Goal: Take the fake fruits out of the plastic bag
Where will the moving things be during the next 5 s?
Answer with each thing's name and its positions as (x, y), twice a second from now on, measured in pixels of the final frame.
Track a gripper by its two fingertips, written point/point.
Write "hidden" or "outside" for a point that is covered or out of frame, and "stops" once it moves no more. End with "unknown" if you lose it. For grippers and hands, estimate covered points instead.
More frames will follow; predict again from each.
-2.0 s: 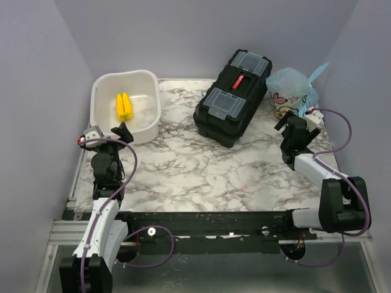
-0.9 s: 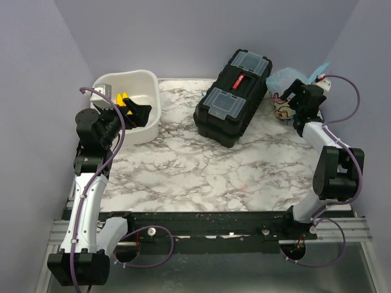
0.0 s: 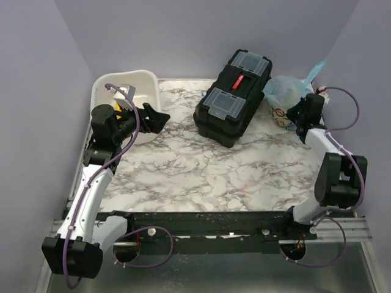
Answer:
light blue plastic bag: (288, 101) (271, 138) (249, 162) (229, 176) (210, 182) (209, 183) stops
robot's left gripper: (152, 111)/(169, 114) (163, 117)/(181, 126) (179, 128)/(193, 133) (173, 150)/(189, 154) (163, 160)/(180, 163) (185, 164)/(202, 172) (195, 164)/(211, 175) (204, 169)/(205, 170) (207, 170)/(207, 170) (206, 170)/(206, 170) (194, 165)/(194, 165)
robot's right gripper: (288, 111)/(288, 111) (269, 152)/(269, 152) (246, 172)/(246, 172) (197, 195)/(197, 195) (181, 186)/(187, 182) (204, 171)/(222, 164) (221, 178)/(235, 175) (220, 178)/(234, 175) (211, 173)/(225, 169) (214, 171)/(214, 171) (234, 165)/(234, 165)

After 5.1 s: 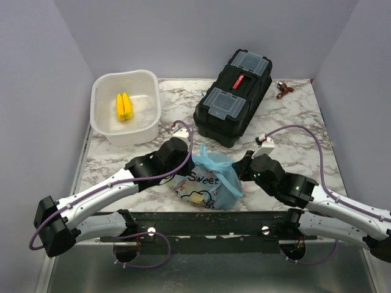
robot's left gripper: (194, 165)/(194, 165) (196, 166)/(196, 166) (196, 165)/(196, 165) (195, 166)/(195, 166) (192, 166)/(192, 166) (200, 143)/(211, 159) (208, 146)/(210, 156) (211, 160)/(213, 173) (203, 167)/(206, 181) (201, 159)/(201, 159) (187, 154)/(187, 154)
robot's right gripper: (233, 164)/(234, 164) (208, 176)/(224, 162) (215, 166)/(218, 163) (224, 165)/(224, 165) (232, 161)/(232, 161) (226, 165)/(226, 165) (227, 166)/(227, 166) (227, 166)/(227, 166) (227, 167)/(227, 167) (227, 166)/(227, 166) (231, 167)/(231, 167)

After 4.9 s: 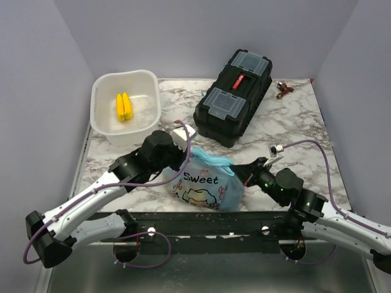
light blue plastic bag: (204, 181) (204, 180) (205, 180) (205, 181) (206, 182) (205, 183) (205, 180) (204, 173) (204, 164) (203, 157) (202, 176)
dark green fake fruit: hidden hidden hidden hidden hidden hidden hidden hidden hidden (217, 151) (214, 163)
robot's left gripper: (188, 155)/(188, 155) (190, 154)/(190, 154) (193, 155)/(193, 155) (187, 159)/(187, 159) (184, 152)/(195, 165) (201, 154)/(209, 173) (211, 147)/(211, 148) (158, 125)/(158, 125) (170, 121)/(170, 121) (174, 120)/(174, 120) (176, 145)/(176, 145)
robot's right gripper: (231, 165)/(231, 165) (221, 168)/(233, 163) (204, 164)/(218, 152) (229, 157)/(229, 157) (222, 157)/(222, 157) (224, 157)/(224, 157) (225, 158)/(225, 158) (236, 143)/(236, 143) (242, 125)/(242, 125) (241, 129)/(241, 129) (238, 152)/(242, 152)

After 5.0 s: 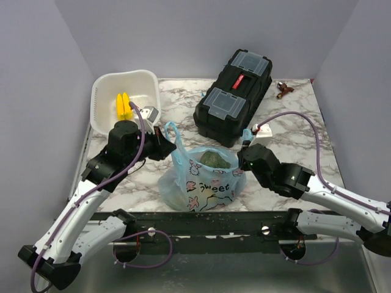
light blue plastic bag: (202, 176) (202, 175) (202, 175) (201, 171) (201, 161) (198, 160) (199, 164) (197, 162) (188, 141) (196, 153) (195, 153)
dark green fake fruit: (214, 163) (215, 163) (215, 163) (215, 162) (215, 158) (211, 157) (208, 158) (207, 159) (199, 142) (203, 148) (201, 149)
red fake fruit: hidden hidden hidden hidden hidden hidden hidden hidden (186, 140) (190, 153) (189, 153)
robot's left gripper: (176, 145)/(176, 145) (177, 142)/(177, 142) (177, 143)/(177, 143) (174, 142)/(174, 142) (168, 122)/(168, 122) (153, 133)/(174, 133) (166, 170)/(180, 165) (169, 155)/(183, 154) (160, 109)/(160, 109) (152, 162)/(167, 159) (165, 181)/(177, 182)
robot's right gripper: (238, 152)/(242, 152) (229, 139)/(253, 132) (206, 149)/(223, 131) (217, 150)/(221, 145) (215, 137)/(215, 137) (206, 132)/(206, 132) (205, 137)/(205, 137) (200, 135)/(200, 135) (202, 122)/(202, 122) (202, 123)/(202, 123) (200, 125)/(200, 125)

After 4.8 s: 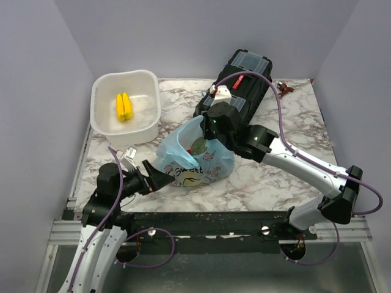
light blue plastic bag: (194, 153) (195, 153) (195, 153) (213, 146) (213, 153) (209, 159) (210, 160) (210, 159) (199, 153) (196, 152) (194, 152)
dark green fake fruit: (201, 148) (201, 149) (200, 149) (222, 149) hidden hidden hidden hidden hidden hidden hidden
red fake fruit: (189, 153) (188, 154) (188, 154) (203, 143) hidden (205, 147) (205, 147) (204, 146) hidden hidden hidden
round yellow-orange fake fruit: hidden hidden hidden hidden hidden (198, 166) hidden hidden hidden (191, 162) (191, 162)
robot's left gripper: (163, 181)/(174, 177) (168, 168)/(186, 177) (167, 148)/(182, 150) (165, 124)/(165, 124) (180, 111)/(180, 111) (159, 130)/(159, 130) (161, 131)/(161, 131) (162, 130)/(162, 130) (153, 116)/(153, 116) (138, 129)/(156, 130) (145, 161)/(163, 157)
robot's right gripper: (201, 124)/(201, 124) (198, 126)/(198, 126) (199, 126)/(199, 126) (224, 126)/(224, 126) (215, 152)/(215, 152) (211, 166)/(230, 159) (216, 169)/(235, 162) (213, 150)/(220, 146) (207, 180)/(207, 180) (206, 192)/(206, 192) (205, 189)/(205, 189)

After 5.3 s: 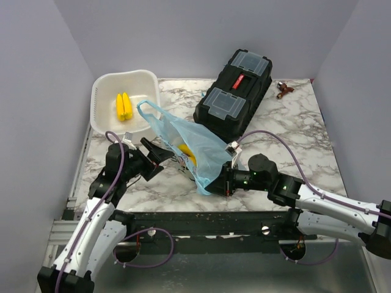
light blue plastic bag: (194, 152) (194, 155) (195, 158) (195, 159) (199, 160) (201, 160) (198, 160) (197, 162) (199, 164) stops
curved yellow fake banana: (188, 154) (186, 155) (185, 155) (185, 156) (189, 158) (192, 159) (190, 157) (189, 156) (190, 157) (191, 161) (191, 162)
robot's left gripper: (164, 166)/(173, 153) (180, 158)/(183, 154) (178, 166)/(178, 166) (178, 168)/(178, 168) (179, 170)/(179, 170) (167, 175)/(167, 175) (169, 178)/(176, 175) (174, 183)/(181, 185) (191, 179)/(202, 180) (204, 174)/(215, 176) (194, 175)/(200, 176)
robot's right gripper: (205, 189)/(206, 188) (205, 193)/(208, 191) (201, 164)/(219, 157) (182, 165)/(206, 157) (216, 158)/(221, 156) (239, 140)/(239, 140) (207, 156)/(223, 148) (211, 166)/(234, 163) (228, 183)/(229, 183) (227, 191)/(227, 191) (217, 191)/(217, 191)

